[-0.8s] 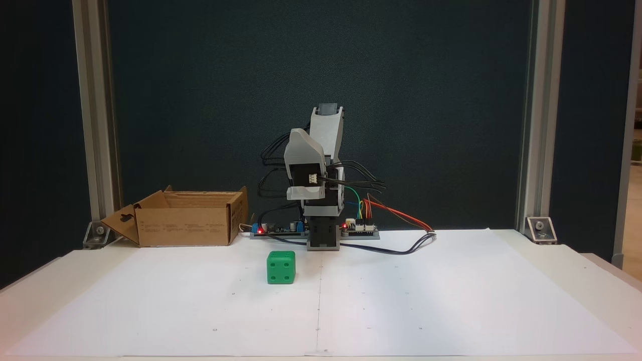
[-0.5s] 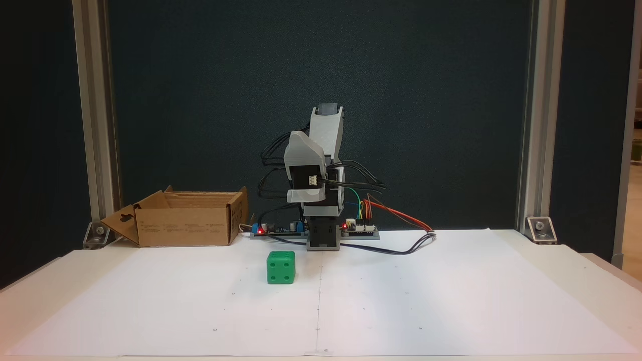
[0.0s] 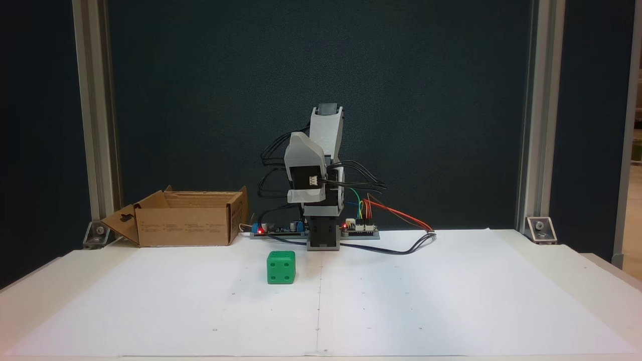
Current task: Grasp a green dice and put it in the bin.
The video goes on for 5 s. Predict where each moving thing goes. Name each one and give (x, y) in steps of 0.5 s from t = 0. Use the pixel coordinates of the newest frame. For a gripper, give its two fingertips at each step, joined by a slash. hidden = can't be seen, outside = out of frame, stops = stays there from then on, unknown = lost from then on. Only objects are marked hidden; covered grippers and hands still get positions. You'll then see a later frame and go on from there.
green dice: (281, 268) (281, 268) (281, 268) (281, 268) (281, 268) (281, 268) (281, 268) (281, 268) (281, 268) (275, 252) (259, 211)
gripper: (302, 143)/(304, 185) (286, 164)/(292, 207) (284, 174)/(295, 204) (285, 205)/(300, 205) (291, 225)/(300, 212) (282, 253)/(292, 238) (287, 267)/(294, 249) (278, 284)/(287, 263) (278, 291)/(287, 270) (280, 292)/(284, 282) (257, 242)/(264, 239)

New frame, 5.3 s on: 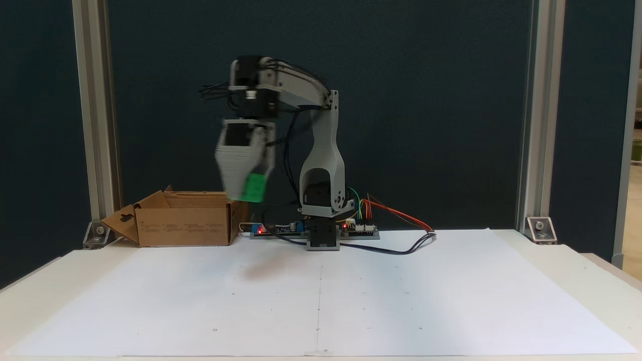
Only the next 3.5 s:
green dice: (250, 187) (217, 185) (191, 183) hidden hidden hidden hidden hidden
gripper: (232, 202)/(244, 202) (171, 150)/(188, 157) (167, 187)/(182, 190) (139, 154)/(172, 168) (196, 133)/(228, 158) (306, 183)/(312, 210) (306, 217)/(311, 247) (308, 192)/(312, 231)

